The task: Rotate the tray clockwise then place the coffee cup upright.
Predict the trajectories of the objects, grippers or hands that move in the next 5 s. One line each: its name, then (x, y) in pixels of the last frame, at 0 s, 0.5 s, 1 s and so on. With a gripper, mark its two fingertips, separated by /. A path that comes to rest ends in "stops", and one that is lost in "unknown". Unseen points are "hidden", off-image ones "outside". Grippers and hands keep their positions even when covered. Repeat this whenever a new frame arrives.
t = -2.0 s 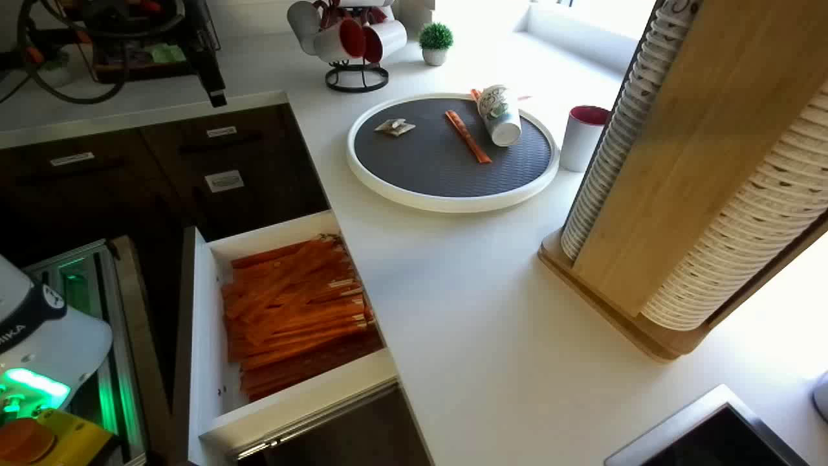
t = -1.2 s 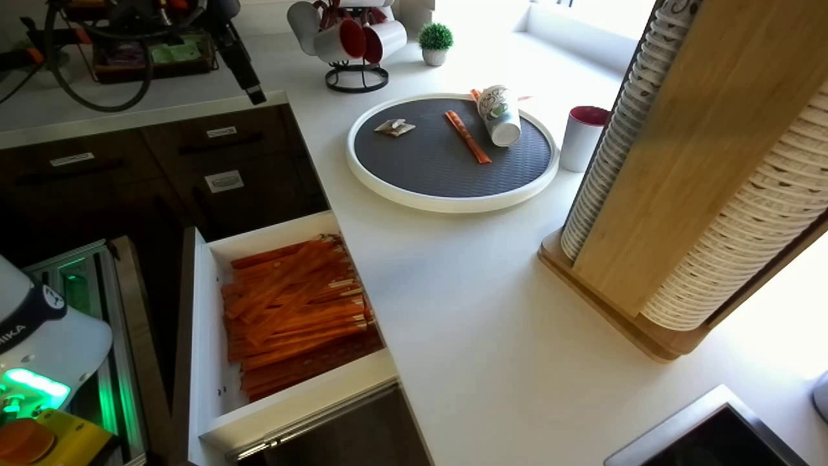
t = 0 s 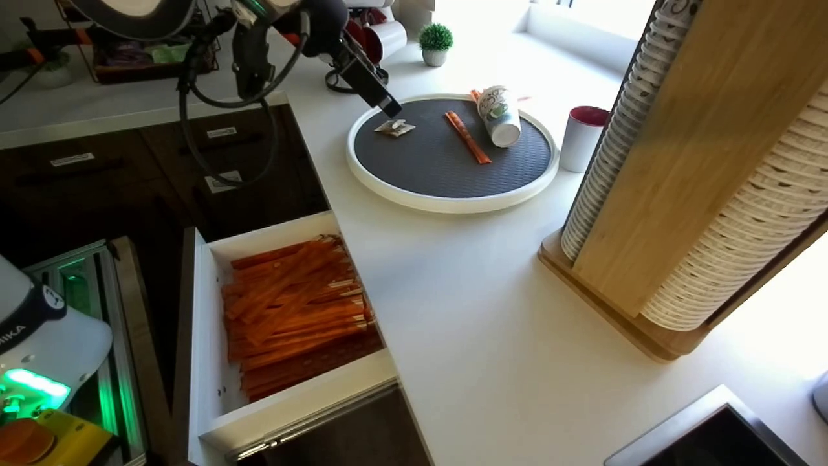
round gray tray with white rim: (453, 151) (453, 151) (453, 151) (453, 151) (453, 151) (453, 151) (452, 148) (452, 144) (453, 141) (457, 138) (463, 134)
bundle of orange wrapped straws: (489, 106) (489, 106) (489, 106) (489, 106) (489, 106) (492, 106) (502, 106) (517, 109) (526, 112) (531, 120) (533, 127)
small sugar packets: (395, 127) (395, 127) hidden hidden hidden hidden hidden hidden (426, 105) (433, 103) (453, 99)
gripper: (396, 111)/(377, 83) (455, 138)/(442, 120) (469, 149)/(469, 148) (484, 164)/(484, 164) (479, 182)/(478, 182) (470, 184)/(470, 183) (458, 182)/(458, 182) (434, 172)/(434, 172) (417, 163)/(417, 163) (407, 153)/(407, 153) (404, 139)/(404, 139)

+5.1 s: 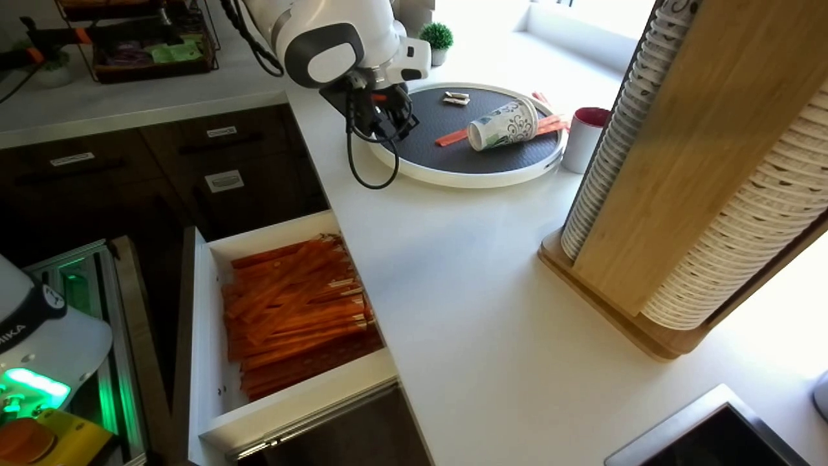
patterned paper coffee cup: (503, 126) (494, 128) (490, 128) (489, 128) (489, 128) (489, 128) (489, 128) (489, 128) (489, 128) (477, 127) (464, 124)
bundle of orange wrapped straws: (533, 128) (531, 135) (530, 136) (530, 136) (530, 136) (530, 136) (530, 136) (530, 136) (530, 136) (522, 137) (508, 141)
small sugar packets: (455, 98) (471, 98) (474, 98) (475, 98) (475, 98) (475, 98) (475, 98) (475, 98) (475, 98) (486, 100) (504, 104)
gripper: (404, 137)/(404, 137) (412, 124)/(411, 124) (422, 115)/(422, 115) (423, 116)/(423, 116) (418, 112)/(418, 112) (397, 115)/(397, 115) (414, 144)/(414, 144) (441, 153)/(441, 152) (448, 159)/(448, 159) (439, 152)/(439, 152) (416, 134)/(415, 134)

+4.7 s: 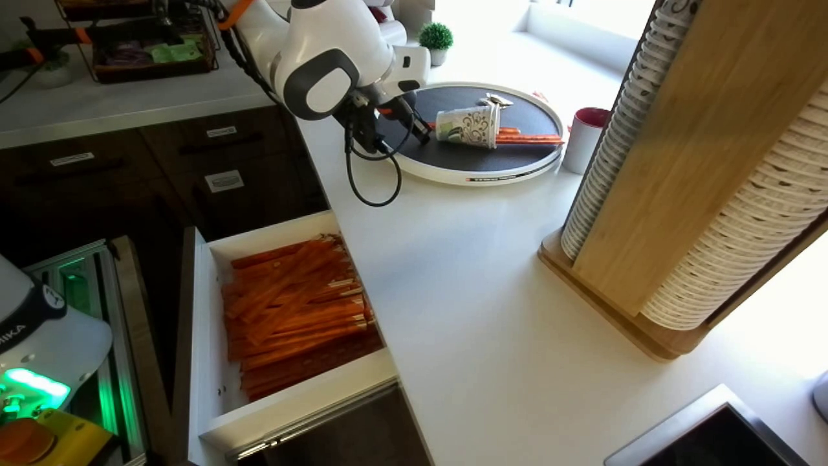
patterned paper coffee cup: (468, 126) (460, 123) (453, 120) (452, 114) stops
bundle of orange wrapped straws: (515, 138) (501, 143) (487, 147) (470, 144) (462, 142) stops
small sugar packets: (495, 101) (511, 107) (525, 114) (531, 122) stops
gripper: (426, 142)/(426, 141) (413, 130)/(413, 129) (414, 120)/(414, 120) (418, 111)/(418, 111) (417, 104)/(417, 104) (402, 64)/(402, 64) (414, 23)/(414, 23) (462, 19)/(447, 0) (484, 36)/outside (484, 36)/outside (486, 67)/(472, 12)

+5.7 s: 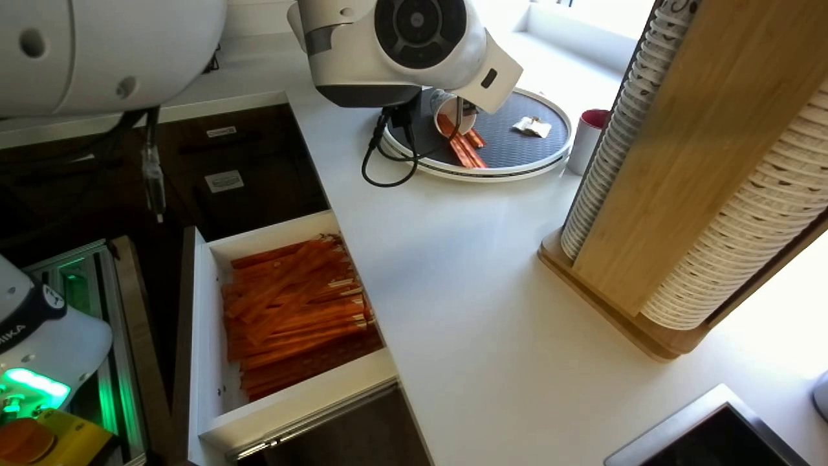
patterned paper coffee cup: (453, 111) (453, 111) (453, 111) (453, 111) (453, 111) (451, 109) (447, 108) (434, 104) (426, 105) stops
gripper: (471, 98)/(463, 45) (472, 98)/(464, 44) (464, 104)/(457, 54) (467, 117)/(463, 71) (466, 116)/(465, 73) (463, 104)/(462, 84) (456, 96)/(456, 93) (438, 92)/(438, 90) (432, 95)/(432, 92) stops

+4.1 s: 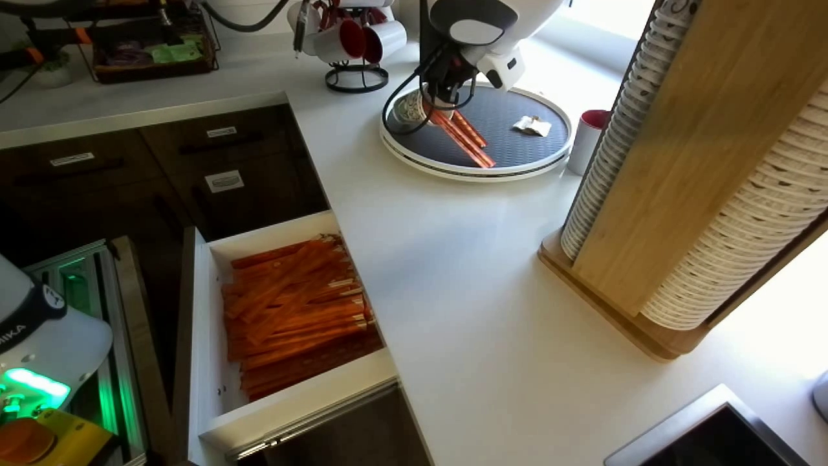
patterned paper coffee cup: (424, 105) (423, 107) (421, 109) (422, 109) (427, 110) (434, 114) (444, 119) (457, 121) (473, 113) (484, 90) (483, 65)
single orange wrapped straw: (461, 126) (463, 125) (466, 125) (468, 125) (471, 126) (473, 126) stops
bundle of orange wrapped straws: (463, 138) (466, 136) (469, 134) (475, 133) (485, 133) (500, 133) (512, 140) (519, 151) (526, 148) stops
small sugar packets: (532, 126) (531, 122) (530, 119) (529, 116) (526, 112) (520, 108) (512, 103) (504, 100) stops
gripper: (431, 95)/(431, 92) (427, 94)/(427, 92) (427, 95)/(427, 93) (429, 96)/(429, 94) (432, 98)/(432, 96) (439, 100)/(438, 99) (444, 103)/(443, 101) (454, 105)/(452, 104) (461, 97)/(459, 96) (476, 75)/(474, 75) (465, 51)/(462, 52)

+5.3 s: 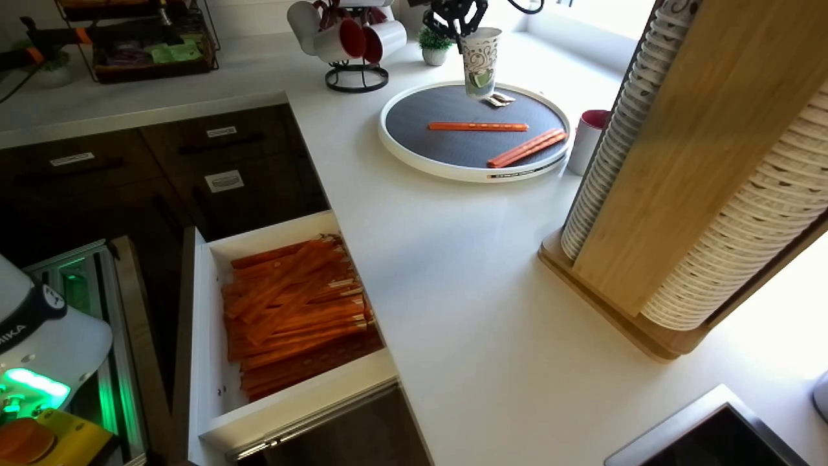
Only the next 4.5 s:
patterned paper coffee cup: (480, 63) (468, 62) (456, 60) (451, 67) (450, 74) stops
gripper: (466, 52)/(463, 53) (459, 55)/(456, 56) (443, 54)/(441, 55) (437, 61)/(435, 62) (441, 68)/(438, 70) (448, 52)/(431, 65) (461, 5)/(429, 21) outside outside (420, 15)/(379, 1)

